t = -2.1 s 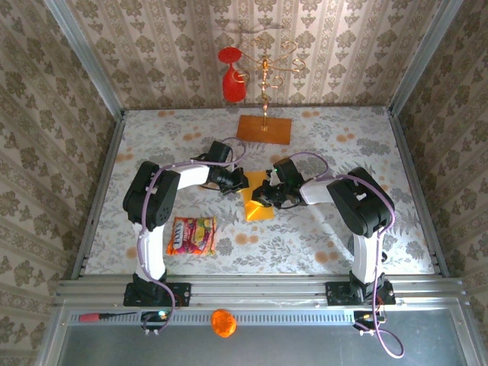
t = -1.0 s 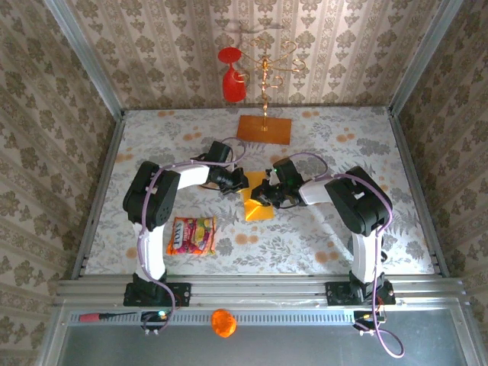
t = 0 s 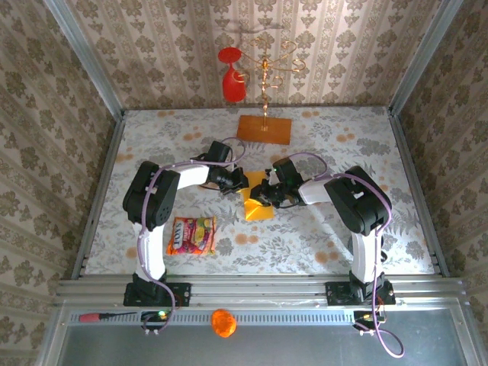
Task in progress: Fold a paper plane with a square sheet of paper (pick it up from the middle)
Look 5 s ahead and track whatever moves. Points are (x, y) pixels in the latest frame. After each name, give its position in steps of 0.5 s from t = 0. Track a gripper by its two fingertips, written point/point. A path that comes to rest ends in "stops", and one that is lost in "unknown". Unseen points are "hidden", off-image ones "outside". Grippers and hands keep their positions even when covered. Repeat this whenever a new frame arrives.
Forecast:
robot's left gripper: (248, 188)/(249, 187) (232, 168)/(234, 167) (243, 188)/(243, 188) (245, 199)/(246, 199) stops
robot's right gripper: (250, 198)/(251, 199) (246, 194)/(251, 198) (251, 198)/(252, 198) (252, 198)/(252, 199) (252, 198)/(252, 198) (257, 196)/(257, 196) (259, 198)/(259, 198) (271, 198)/(271, 198) (264, 190)/(264, 190) (272, 192)/(272, 192) (265, 192)/(265, 192)

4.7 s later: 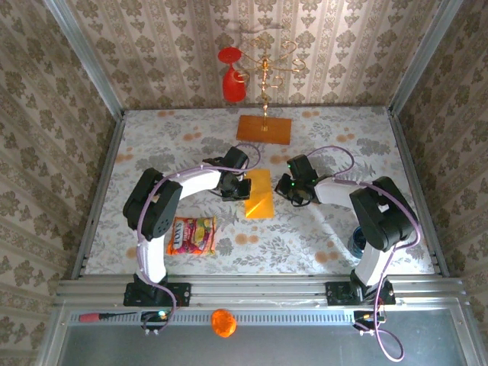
robot's left gripper: (245, 198)/(245, 198) (245, 196)/(245, 196) (245, 194)/(246, 194) (254, 200)/(254, 200) (257, 204)/(258, 204) (257, 206)/(257, 206) (255, 208)/(255, 208) (251, 208)/(251, 208) (236, 213)/(236, 213) (251, 207)/(251, 207) (249, 208)/(249, 208)
robot's right gripper: (280, 190)/(280, 190) (262, 196)/(262, 196) (263, 198)/(263, 198) stops

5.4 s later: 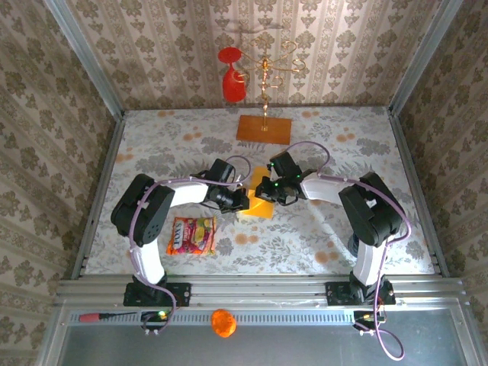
orange folded paper: (262, 192) (262, 192) (262, 192) (263, 192) (263, 192) (263, 193) (263, 193) (263, 192) (262, 189) (260, 177) (253, 160)
robot's left gripper: (249, 208)/(249, 208) (249, 208)/(249, 208) (249, 209)/(249, 209) (249, 207)/(249, 207) (254, 188)/(257, 188) (252, 191)/(256, 190) (252, 193)/(255, 191) (252, 193)/(255, 191) (241, 186)/(246, 183) (227, 171)/(237, 162) (247, 169)/(255, 161)
robot's right gripper: (257, 195)/(258, 195) (256, 204)/(256, 204) (267, 195)/(267, 195) (284, 183)/(284, 183) (278, 195)/(282, 197) (270, 195)/(275, 200) (267, 194)/(271, 198) (265, 191)/(267, 194) (264, 192)/(265, 192) (261, 167)/(261, 167) (255, 153)/(255, 153)

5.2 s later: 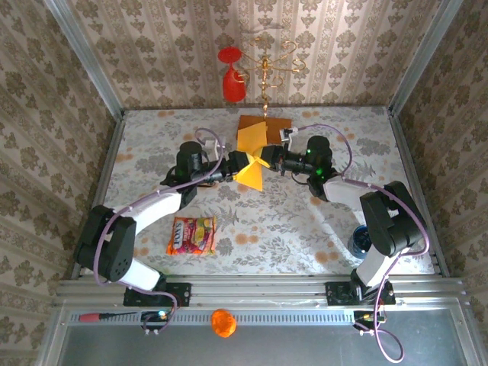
orange folded paper: (251, 154) (251, 152) hidden hidden (239, 188) (239, 188) (245, 191) (253, 194) (259, 196) stops
robot's left gripper: (247, 166)/(253, 160) (247, 160)/(248, 158) (239, 169)/(240, 168) (220, 171)/(221, 171) (238, 188)/(244, 190) (233, 181)/(247, 177) (203, 188)/(219, 178) (203, 189)/(223, 178) (221, 194)/(240, 185) (240, 211)/(253, 205) (246, 214)/(253, 211)
robot's right gripper: (255, 152)/(255, 153) (257, 152)/(257, 154) (273, 155)/(278, 161) (288, 163)/(296, 169) (303, 162)/(311, 169) (286, 169)/(294, 174) (240, 194)/(245, 196) (252, 202)/(258, 202) (265, 197)/(271, 197) (267, 201)/(272, 203) (268, 200)/(273, 202)

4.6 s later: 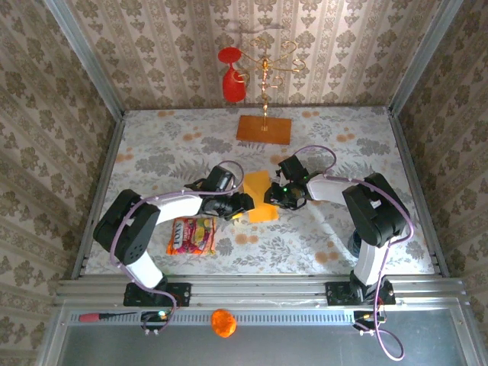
robot's left gripper: (242, 213)/(253, 208) (248, 212)/(254, 209) (247, 206)/(254, 202) (248, 206)/(252, 203) (247, 200)/(252, 197) (247, 200)/(251, 197) (253, 194)/(255, 192) (253, 196)/(253, 196) stops
robot's right gripper: (267, 201)/(272, 203) (269, 200)/(273, 202) (269, 199)/(273, 201) (269, 199)/(274, 201) (269, 199)/(274, 201) (269, 199)/(274, 201) (269, 199)/(274, 200) (265, 185)/(277, 187) (260, 212)/(275, 199) (257, 219)/(266, 205) (260, 210)/(263, 204)

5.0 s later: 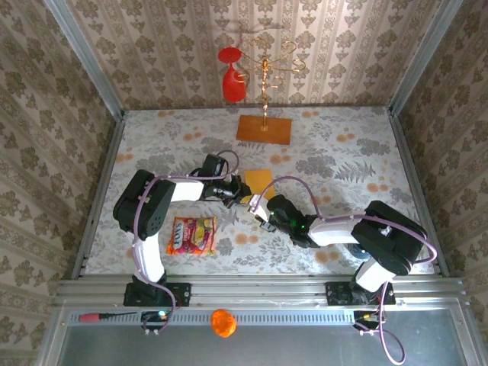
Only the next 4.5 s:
orange folded paper: (261, 192) (257, 196) (255, 201) (256, 204) stops
robot's left gripper: (253, 196)/(253, 196) (244, 198)/(248, 193) (236, 182)/(242, 178) (249, 190)/(254, 189) (252, 195)/(255, 194) stops
robot's right gripper: (260, 210)/(263, 205) (260, 212)/(260, 212) (254, 215)/(255, 215) (254, 220)/(254, 220) (260, 210)/(260, 210) (263, 211)/(263, 211) stops

